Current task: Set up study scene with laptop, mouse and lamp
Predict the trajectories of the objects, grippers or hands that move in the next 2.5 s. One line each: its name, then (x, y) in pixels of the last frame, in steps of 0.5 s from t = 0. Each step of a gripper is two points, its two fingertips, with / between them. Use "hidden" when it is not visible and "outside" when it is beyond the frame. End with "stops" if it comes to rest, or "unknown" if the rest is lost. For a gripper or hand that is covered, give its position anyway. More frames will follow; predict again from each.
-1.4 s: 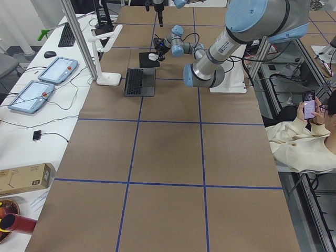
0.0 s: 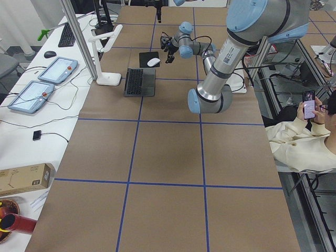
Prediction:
robot's left gripper: (166, 63)/(165, 52) (162, 71)/(162, 61) (146, 93)/(149, 83) (129, 115)/(134, 103) (115, 140)/(122, 126) (111, 171)/(120, 154)
robot's right gripper: (161, 23)/(161, 16) (158, 19)/(158, 12) (154, 13)/(154, 7) (150, 11)/(151, 5) (152, 13)/(152, 7) (153, 15)/(153, 10)

